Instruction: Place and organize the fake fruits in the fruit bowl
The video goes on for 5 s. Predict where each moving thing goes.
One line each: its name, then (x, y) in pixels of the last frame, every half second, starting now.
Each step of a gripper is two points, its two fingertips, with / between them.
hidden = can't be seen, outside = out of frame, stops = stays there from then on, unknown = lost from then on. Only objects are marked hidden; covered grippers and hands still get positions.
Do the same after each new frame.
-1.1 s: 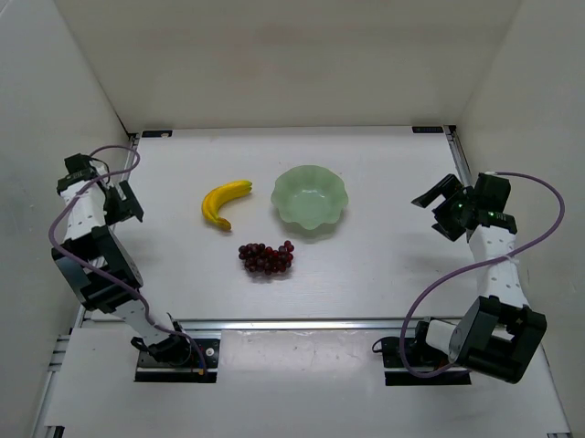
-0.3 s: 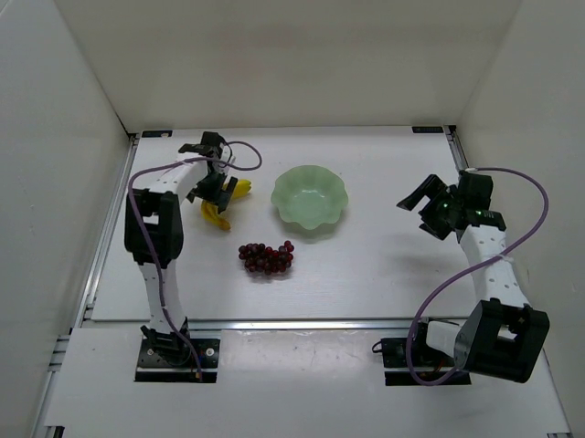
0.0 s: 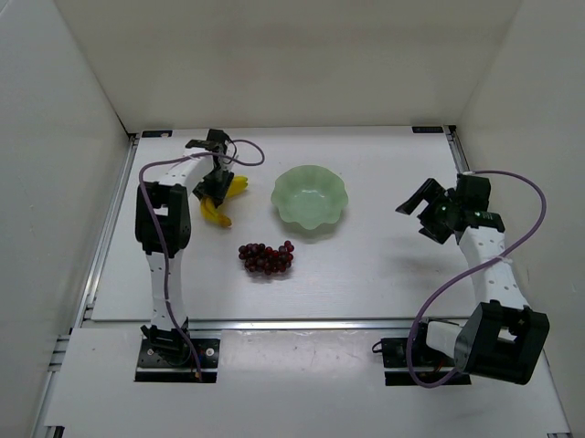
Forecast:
yellow banana bunch: (222, 199) (264, 171) (312, 176) (316, 194) stops
dark red grape bunch: (266, 258) (266, 258) (266, 258) (266, 258) (266, 258) (266, 258) (267, 259) (271, 260) (271, 243) (296, 182) (295, 189)
robot's left gripper: (203, 201)/(217, 207) (249, 147)/(264, 157) (285, 157)/(305, 176) (226, 134)/(253, 150) (166, 181)/(196, 191) (156, 185)/(186, 193) (143, 182)/(175, 185) (143, 181)/(175, 185) (139, 184)/(171, 187) (134, 186)/(166, 188) (134, 189)/(166, 190)
robot's right gripper: (399, 209)/(420, 228) (398, 210)/(420, 229) (367, 219)/(394, 222) (244, 229)/(263, 204) (225, 243)/(241, 217) (228, 241)/(246, 217) (257, 267)/(273, 243) (263, 278)/(276, 253) (259, 247)/(265, 240) (286, 183)/(306, 184) (308, 171)/(337, 176)

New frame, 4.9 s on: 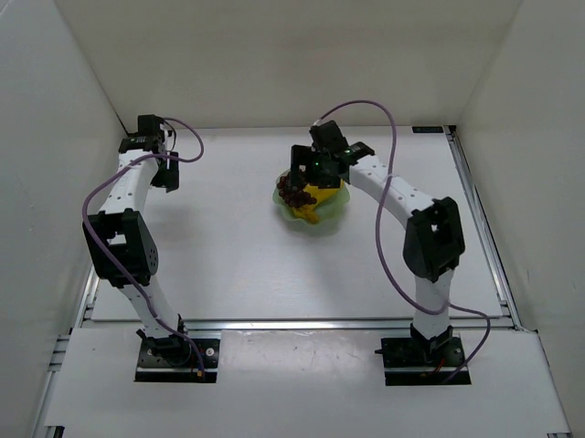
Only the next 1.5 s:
robot's left gripper: (134, 189)/(166, 190) (126, 193)/(158, 192) (128, 203)/(160, 202) (128, 203)/(160, 202)
robot's right gripper: (291, 183)/(319, 185) (394, 192)/(420, 208) (405, 215)/(429, 233) (405, 214)/(430, 233)

